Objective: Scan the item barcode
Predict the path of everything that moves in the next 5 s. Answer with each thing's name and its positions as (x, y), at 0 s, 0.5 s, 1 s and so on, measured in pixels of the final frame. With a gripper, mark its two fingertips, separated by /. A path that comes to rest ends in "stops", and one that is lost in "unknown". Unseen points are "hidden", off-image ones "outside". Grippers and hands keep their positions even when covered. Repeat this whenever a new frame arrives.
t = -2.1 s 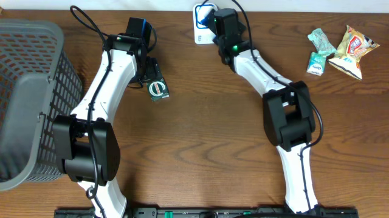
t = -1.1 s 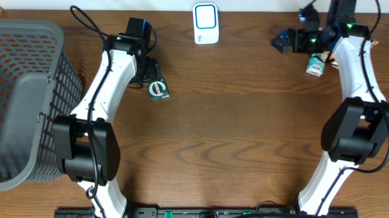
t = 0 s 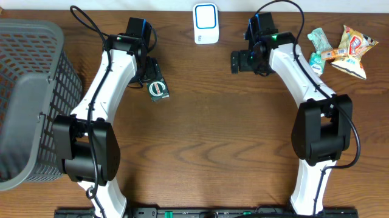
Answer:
dark green packet with round white logo: (157, 90) (157, 90) (157, 90) (157, 90) (157, 90) (157, 90) (157, 90) (163, 88) (185, 88) (208, 90) (208, 90)
robot's left gripper: (124, 80)/(153, 74) (124, 80)/(153, 74) (124, 80)/(153, 74) (124, 80)/(153, 74) (145, 82)/(171, 71) (142, 92)/(165, 79) (147, 92)/(170, 79) (153, 94)/(172, 84) (195, 97)/(215, 96) (175, 87)/(197, 84) (117, 79)/(145, 70)

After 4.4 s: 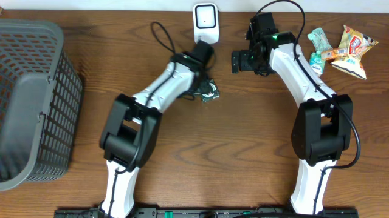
dark green packet with round white logo: (208, 90) (208, 90) (208, 90) (209, 91) (213, 96) (218, 100) (221, 104) (222, 107) (224, 111) (224, 111) hidden
robot's left gripper: (186, 90)/(206, 88) (126, 77)/(155, 69) (109, 80)/(137, 70) stops
robot's right gripper: (234, 66)/(260, 67) (234, 66)/(260, 67) (205, 71)/(227, 76) (192, 84)/(213, 103) (199, 77)/(214, 99) (214, 93)/(226, 107) (214, 93)/(233, 101) (215, 103)/(238, 113) (233, 105)/(259, 113) (208, 108)/(232, 120) (215, 115)/(230, 128)

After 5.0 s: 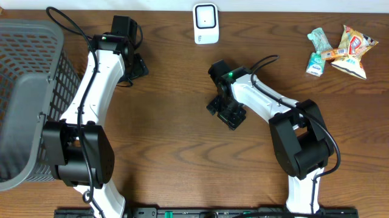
dark green packet with round white logo: hidden (235, 111) (237, 111) (238, 111) (236, 110) (237, 110) (236, 111) (229, 105) (221, 64) (186, 53) (177, 53)
robot's right gripper: (215, 115)/(230, 128) (224, 112)/(242, 125) (227, 106)/(247, 112) (225, 107)/(245, 108) (222, 101)/(248, 101) (225, 103)/(246, 103) (228, 106)/(244, 106) (222, 103)/(235, 108) (219, 58)/(225, 71) (216, 21)/(221, 33) (189, 44)/(204, 54)

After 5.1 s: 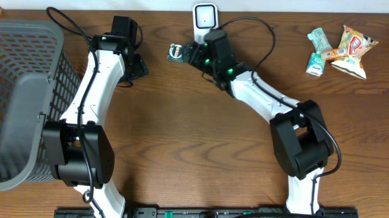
robot's left gripper: (109, 80)/(137, 70) (109, 80)/(137, 70) (109, 80)/(137, 70) (109, 80)/(137, 70) (109, 77)/(137, 67) (139, 59)/(164, 46) (152, 30)/(180, 28) (167, 49)/(191, 52) (173, 54)/(192, 57) (208, 70)/(219, 73) (148, 31)/(175, 33)
robot's right gripper: (182, 50)/(200, 59) (227, 63)/(249, 75) (262, 71)/(282, 87) stops

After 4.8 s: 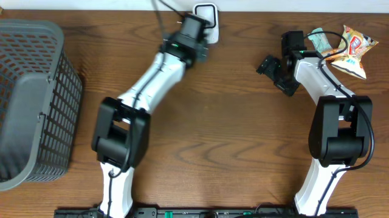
dark green packet with round white logo: hidden hidden (197, 54) (219, 61) (226, 61) (226, 61) (226, 61) hidden hidden hidden (211, 54)
robot's left gripper: (171, 38)/(198, 43) (173, 31)/(177, 31) (186, 43)/(186, 43) (227, 70)/(228, 71) (172, 44)/(188, 46) (144, 62)/(172, 63) stops
robot's right gripper: (262, 71)/(282, 88) (262, 71)/(282, 87) (262, 71)/(282, 88) (262, 71)/(282, 88) (262, 71)/(282, 88) (252, 57)/(266, 77) (212, 42)/(240, 32) (215, 58)/(236, 46) (219, 66)/(229, 60) (210, 65)/(222, 64) (206, 50)/(212, 60)

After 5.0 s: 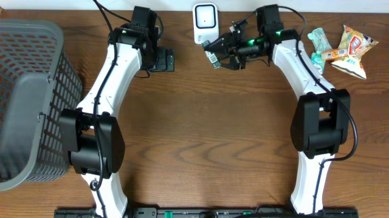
dark green packet with round white logo: (211, 54) (213, 32) (215, 10) (212, 8) hidden (298, 39) stops
robot's right gripper: (206, 50)/(212, 60) (206, 45)/(210, 57) (208, 10)/(221, 13) (205, 6)/(218, 7) (224, 5)/(238, 7) (311, 18)/(340, 25) (319, 34)/(354, 41) (298, 74)/(331, 81) stops

